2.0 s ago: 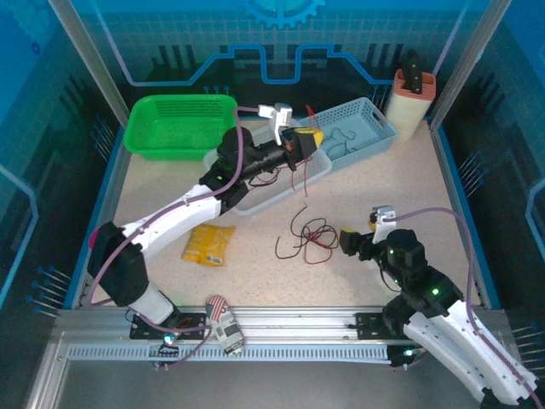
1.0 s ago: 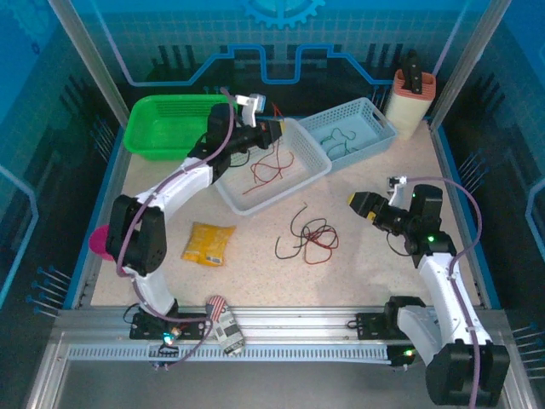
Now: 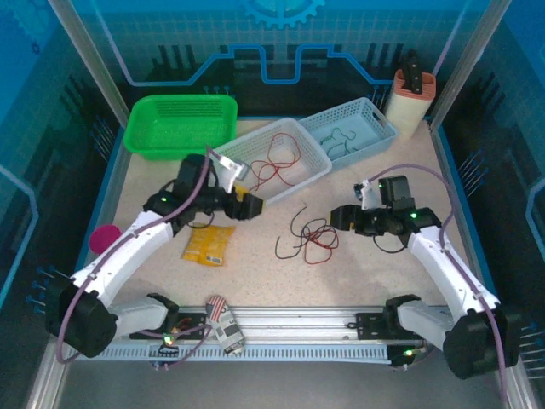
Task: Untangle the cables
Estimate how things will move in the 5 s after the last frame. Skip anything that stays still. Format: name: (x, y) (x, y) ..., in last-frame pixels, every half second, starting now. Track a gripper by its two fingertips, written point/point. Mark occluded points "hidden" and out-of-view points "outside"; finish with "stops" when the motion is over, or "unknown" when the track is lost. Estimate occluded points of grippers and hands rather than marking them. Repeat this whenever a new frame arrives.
black cable: (293, 236) (293, 236) (293, 236) (293, 236) (293, 236) (284, 235) (282, 235) (284, 235) (287, 236) (286, 235) (283, 229)
red cable: (320, 244) (320, 244) (320, 244) (320, 244) (320, 244) (324, 237) (338, 228) (338, 229) (338, 230) (337, 230) (333, 230)
robot's left gripper: (249, 194)/(265, 204) (281, 243)/(293, 253) (297, 243)/(308, 252) (300, 236)/(308, 244) (307, 238)/(308, 238) (285, 256)/(285, 256) (280, 256)/(280, 257) (282, 251)/(283, 252) (289, 250)/(289, 251) (290, 250)/(290, 250) (275, 233)/(276, 233)
robot's right gripper: (330, 220)/(343, 223) (324, 227)/(333, 233) (321, 224)/(329, 231) (320, 224)/(328, 230) (324, 228)/(324, 228) (334, 213)/(334, 214) (351, 208)/(351, 208) (349, 201)/(366, 207) (322, 238)/(336, 238) (315, 244)/(328, 247) (313, 238)/(325, 244)

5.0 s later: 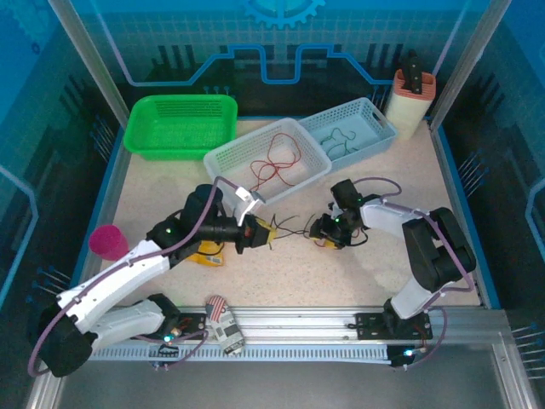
black cable: (283, 229) (270, 217) (264, 212) (261, 215) (261, 215) (261, 215) (261, 214) (261, 211) (270, 209) (274, 199) (264, 193)
black cable: (323, 228) (316, 223) (311, 221) (308, 223) (307, 224) (307, 225) (307, 224) (307, 224) (307, 225) (310, 229) (311, 233)
robot's left gripper: (276, 233)/(276, 233) (254, 208)/(254, 208) (252, 202)/(252, 202) (253, 202)/(253, 202) (253, 202)/(253, 202) (252, 202)/(252, 202) (252, 202)/(252, 202) (252, 198)/(252, 198) (268, 196)/(268, 196) (283, 184)/(283, 184) (265, 176)/(265, 177)
robot's right gripper: (313, 239)/(325, 244) (315, 237)/(326, 244) (312, 231)/(323, 236) (313, 227)/(325, 217) (294, 249)/(296, 232) (278, 241)/(281, 227) (276, 231)/(278, 225) (280, 231)/(280, 230) (282, 232)/(282, 232) (285, 239)/(285, 239) (299, 248)/(311, 228)

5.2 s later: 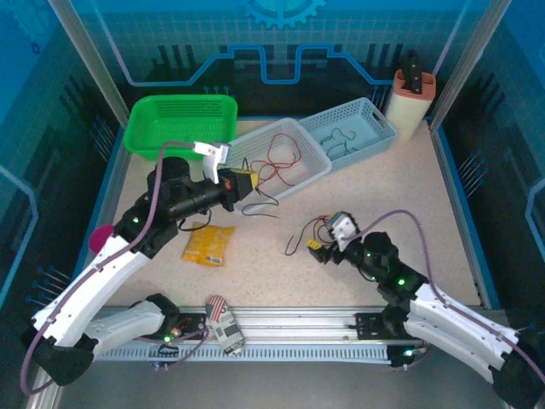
black cable: (256, 193) (244, 174) (199, 117) (162, 116) (181, 141) stops
robot's left gripper: (256, 175)/(257, 175) (243, 147)/(244, 148) (178, 73)/(178, 73) (154, 88)/(157, 87) (143, 95)/(169, 83) (219, 157)/(239, 163) (271, 229)/(282, 238) (303, 223)/(312, 231) (304, 220)/(312, 228) (309, 225)/(309, 226) (310, 225)/(311, 225)
robot's right gripper: (310, 237)/(329, 217) (358, 197)/(378, 202) (348, 198)/(362, 205) (345, 196)/(360, 203) (338, 197)/(354, 204) (335, 200)/(349, 206) (337, 215)/(350, 220) (339, 220)/(352, 225) (339, 220)/(352, 225) (343, 221)/(355, 228) (350, 228)/(361, 234)

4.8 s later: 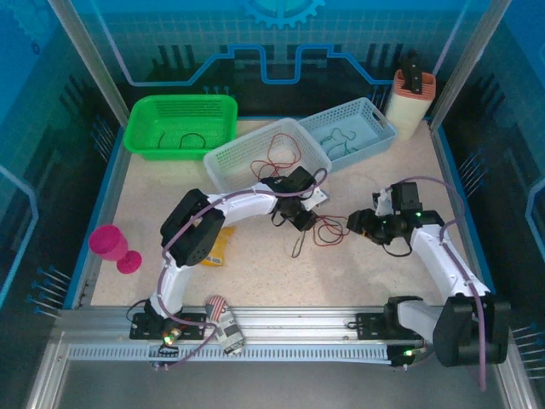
black cable: (315, 234) (315, 235) (314, 235) (313, 236) (312, 237) (305, 246) (297, 255) (295, 257) (303, 244) (305, 237) (306, 233)
red cable: (332, 230) (332, 230) (332, 230) (330, 230) (329, 231) (336, 221) (344, 206) (357, 188) (354, 192) (356, 187) (360, 180)
robot's left gripper: (311, 225)/(311, 225) (311, 225)/(311, 225) (311, 226)/(311, 226) (309, 228)/(309, 229) (308, 229)/(309, 229) (307, 231)/(308, 231) (289, 250)/(290, 251) (288, 250)/(288, 250) (297, 233)/(297, 234) (295, 238)/(296, 239) (298, 230)/(299, 230)
robot's right gripper: (347, 226)/(359, 232) (349, 210)/(360, 212) (342, 218)/(354, 217) (337, 223)/(349, 220) (344, 223)/(345, 222) (344, 216)/(345, 216) (361, 195)/(362, 195) (382, 188)/(383, 188) (375, 190)/(376, 190) (378, 167)/(378, 167) (381, 171)/(381, 172)

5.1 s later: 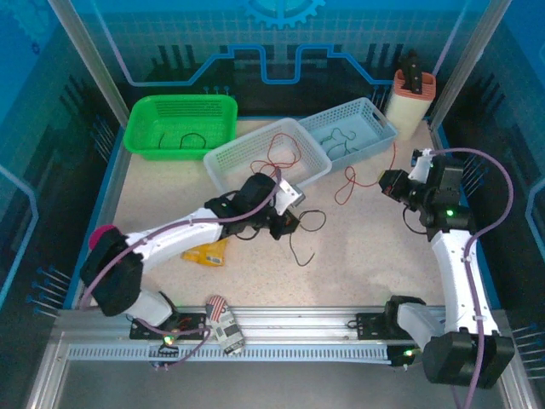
black cable: (306, 232) (283, 172) (238, 122) (201, 114) (186, 131) (184, 141) stops
red cable: (361, 179) (349, 212) (345, 226) stops
robot's left gripper: (299, 223)/(299, 223) (274, 161)/(274, 161) (219, 102)/(220, 102) (181, 98)/(182, 98) (173, 119)/(182, 114) (188, 121)/(208, 122) (312, 205)/(323, 217) (339, 229)/(354, 228) (334, 229)/(346, 227) (340, 230)/(345, 229) (347, 228)/(348, 228)
robot's right gripper: (381, 177)/(381, 177) (371, 211)/(371, 211) (372, 226)/(372, 226) (370, 228)/(371, 228) (369, 227)/(370, 228) (368, 217)/(381, 223) (388, 220)/(399, 231) (389, 219)/(398, 231) stops

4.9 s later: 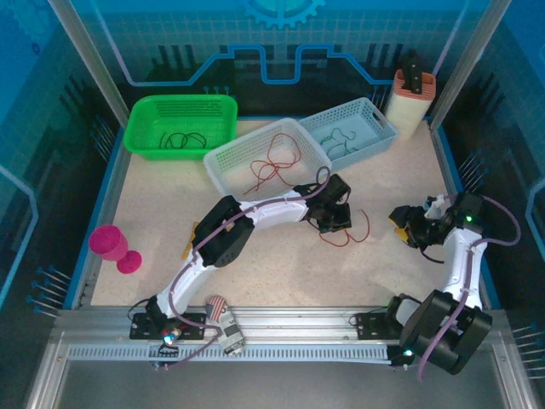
red cable: (344, 230) (346, 228) (350, 217) (346, 201) (307, 168) (277, 165) (267, 174) (262, 183) stops
robot's left gripper: (346, 228)/(347, 228) (350, 225)/(351, 225) (351, 224)/(352, 223) (355, 192)/(356, 192) (316, 157)/(317, 157) (274, 153)/(275, 153) (267, 160)/(268, 160) (252, 163)/(277, 158) (237, 161)/(264, 162) (206, 170)/(235, 178) (176, 190)/(207, 192)
robot's right gripper: (389, 217)/(395, 229) (388, 217)/(395, 228) (388, 211)/(394, 222) (389, 196)/(393, 206) (364, 185)/(370, 191) (350, 183)/(356, 189) (342, 183)/(349, 189) (340, 182)/(348, 188) (340, 178)/(360, 187) (362, 184)/(392, 185) (370, 192)/(404, 187)

